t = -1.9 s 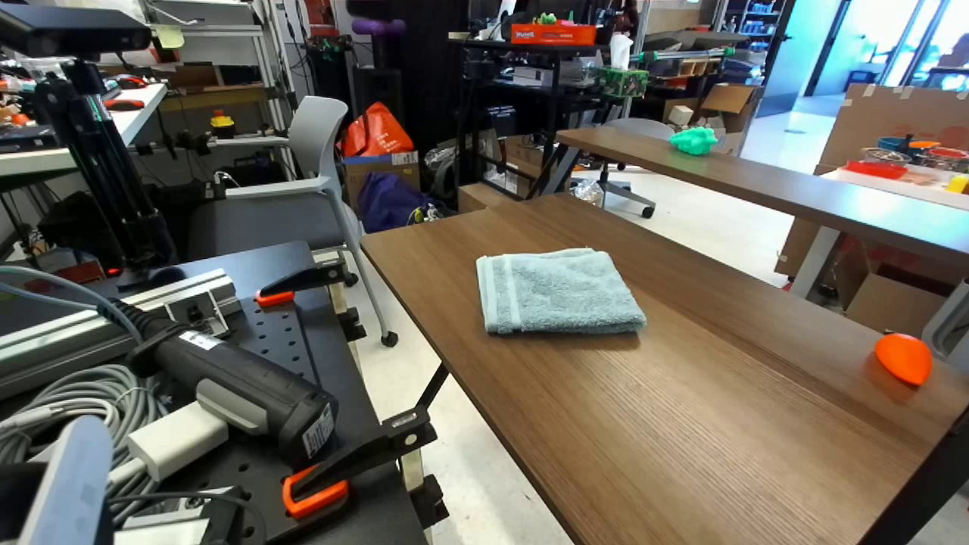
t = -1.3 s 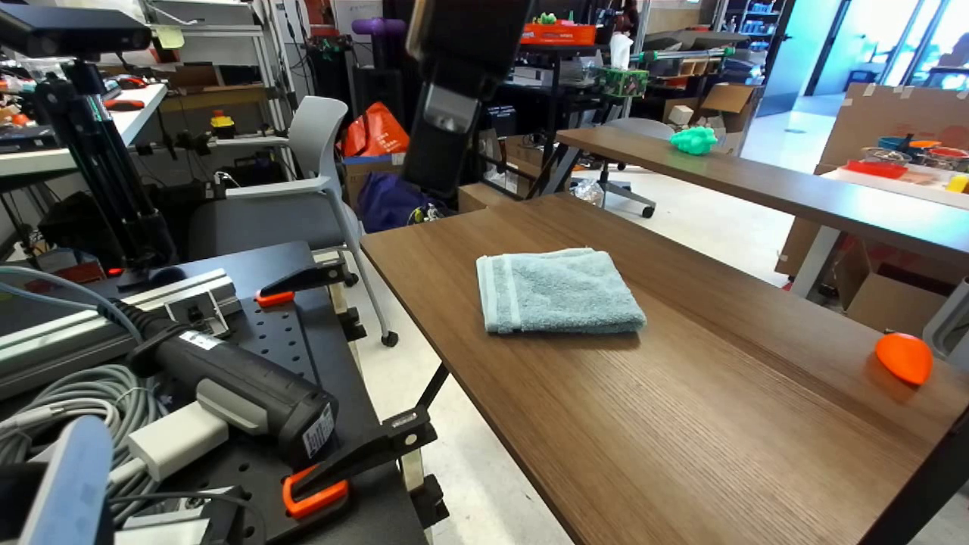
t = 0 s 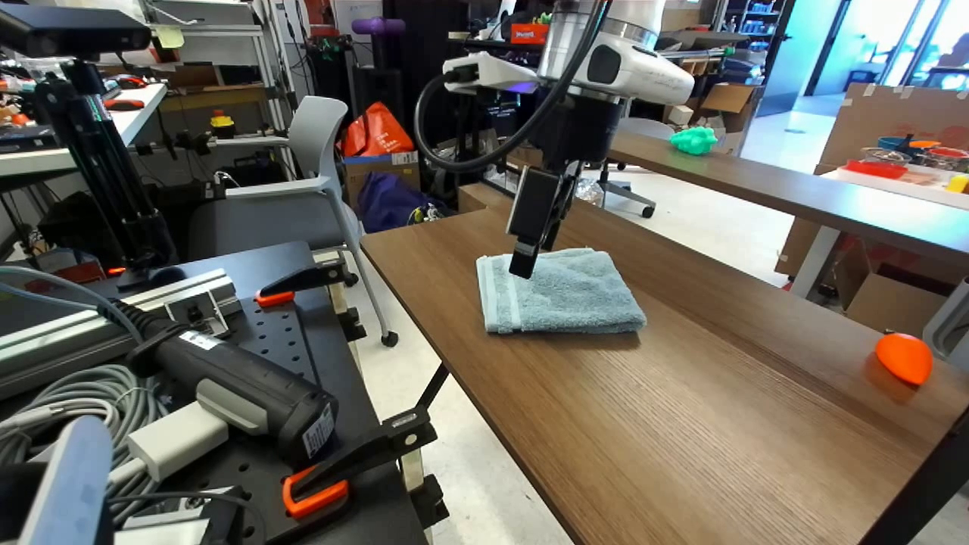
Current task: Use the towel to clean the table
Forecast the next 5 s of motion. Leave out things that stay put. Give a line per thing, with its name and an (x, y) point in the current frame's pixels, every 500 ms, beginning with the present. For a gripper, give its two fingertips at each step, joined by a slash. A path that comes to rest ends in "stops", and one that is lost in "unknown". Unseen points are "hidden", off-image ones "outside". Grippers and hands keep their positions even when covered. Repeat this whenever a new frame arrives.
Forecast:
light blue towel: (557, 292) (557, 292) (541, 289) (525, 284) (526, 282) (527, 282) (528, 285) (531, 289) (559, 294) (587, 291) (505, 261)
gripper: (521, 274)/(542, 250) (552, 277)/(578, 255) (535, 321)/(569, 303) (506, 315)/(539, 300) (514, 281)/(552, 260) (501, 246)/(533, 210) (493, 308)/(527, 274) (492, 313)/(530, 288) (521, 306)/(562, 279) (560, 301)/(606, 279) (474, 284)/(509, 264)

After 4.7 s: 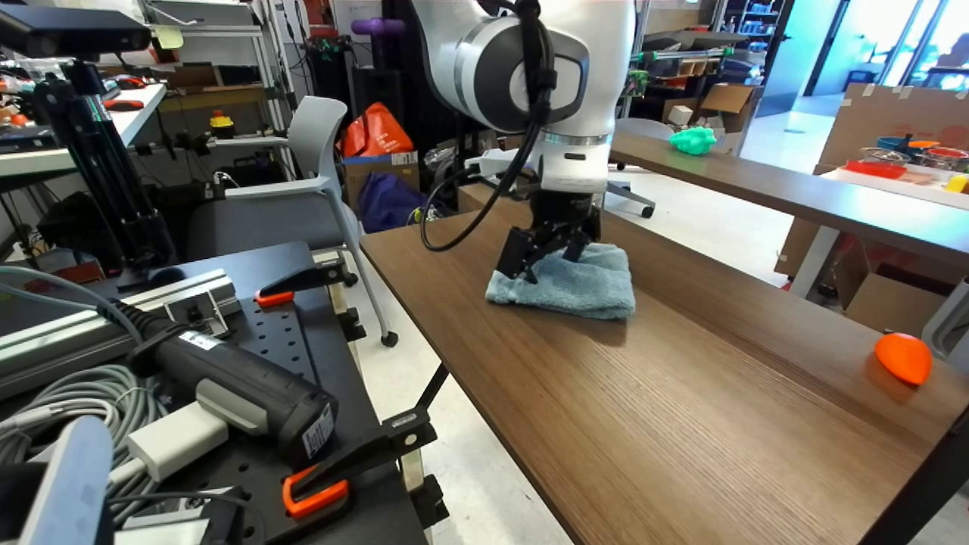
light blue towel: (566, 279) (459, 248) (469, 244) (557, 265) (596, 283) (564, 277) (515, 263) (483, 251) (483, 251) (488, 252) (554, 268)
gripper: (530, 295)/(572, 275) (424, 273)/(456, 252) (443, 266)/(474, 243) (535, 276)/(571, 250) (609, 311)/(658, 282) (566, 337)/(617, 309) (464, 319)/(503, 295) (451, 280)/(490, 257) (456, 229)/(496, 207) (453, 263)/(494, 243) (504, 296)/(549, 277)

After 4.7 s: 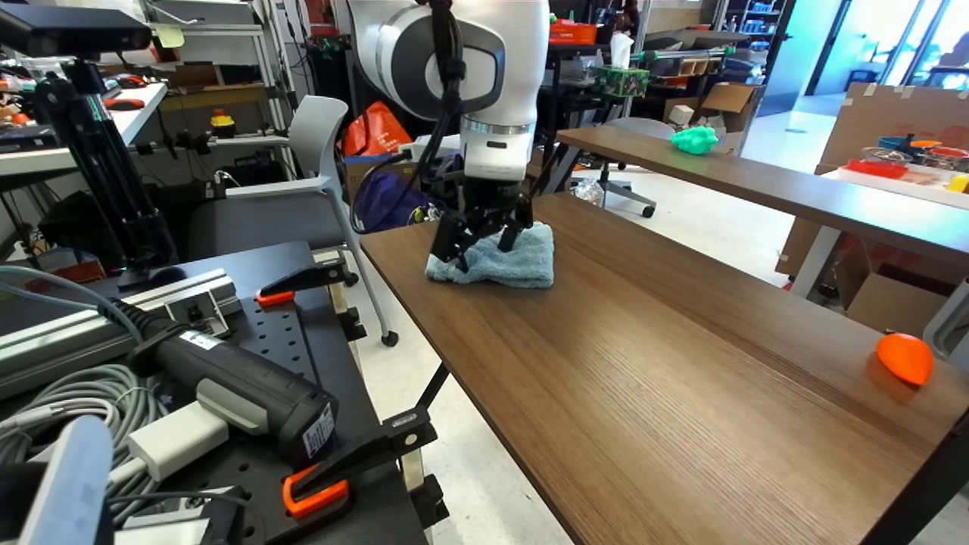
light blue towel: (494, 253) (581, 274) (615, 277) (525, 256) (481, 254) (517, 243) (548, 238) (575, 234) (651, 279) (646, 299) (562, 299)
gripper: (461, 277)/(503, 258) (537, 300)/(585, 282) (566, 300)/(617, 286) (490, 281)/(532, 265) (444, 285)/(483, 268) (488, 272)/(527, 257) (486, 246)/(521, 232) (521, 243)/(557, 228) (605, 306)/(654, 294) (617, 335)/(669, 322) (517, 328)/(558, 311)

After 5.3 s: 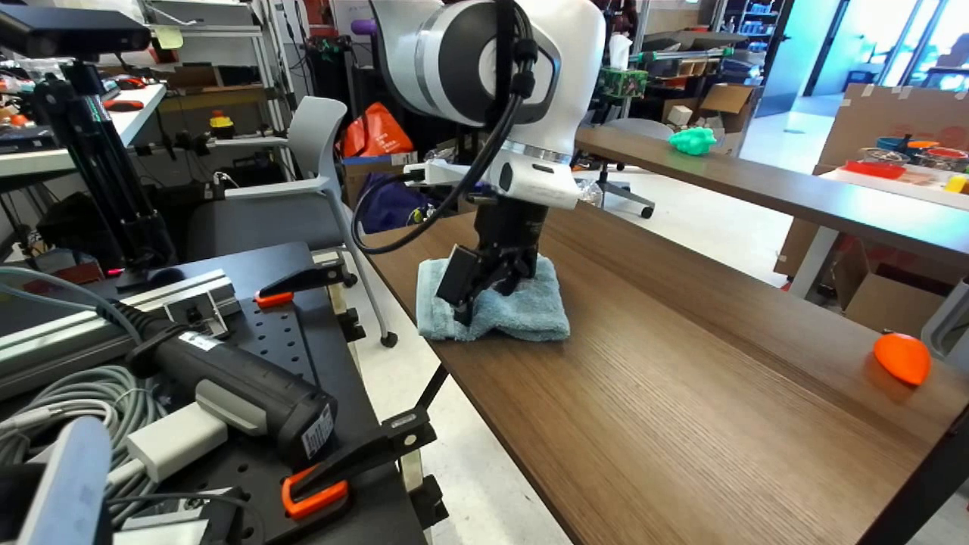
light blue towel: (492, 298) (579, 324) (651, 356) (584, 342) (622, 358) (691, 383) (760, 408) (738, 351) (782, 358) (698, 325) (562, 272)
gripper: (461, 331)/(500, 313) (529, 352)/(579, 339) (605, 386)/(667, 380) (535, 368)/(583, 354) (563, 417)/(627, 408) outside (699, 453)/(778, 456) (678, 373)/(732, 360) (740, 398)/(785, 372) (690, 366)/(709, 330) (551, 305)/(560, 277)

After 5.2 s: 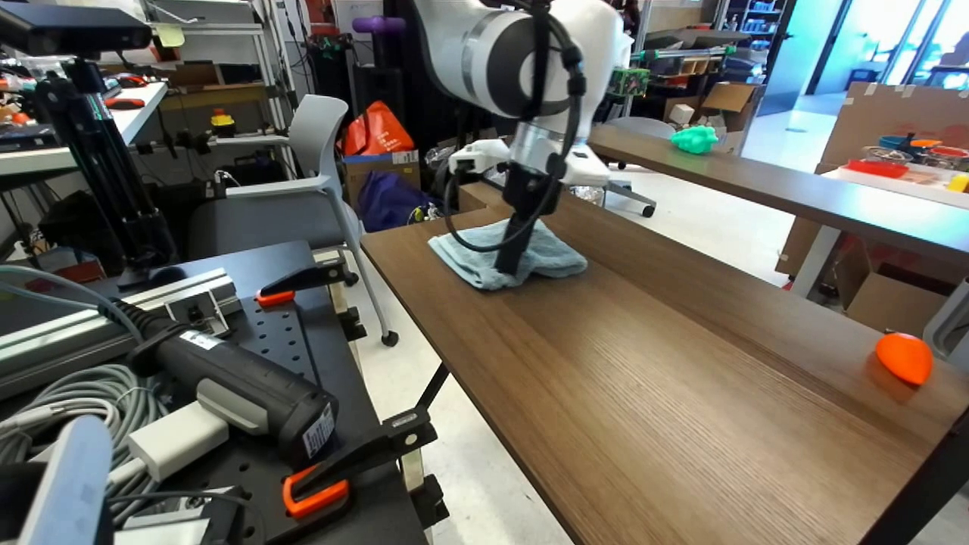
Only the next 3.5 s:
light blue towel: (507, 251) (503, 238) (498, 226) (598, 263) (647, 276) (540, 222) (547, 244) (562, 273)
gripper: (499, 289)/(508, 265) (423, 239)/(445, 225) (478, 239)/(511, 229) (570, 285)/(611, 273) (609, 303)/(649, 288) (515, 246)/(546, 230) (511, 251)/(544, 236) (539, 289)/(582, 273)

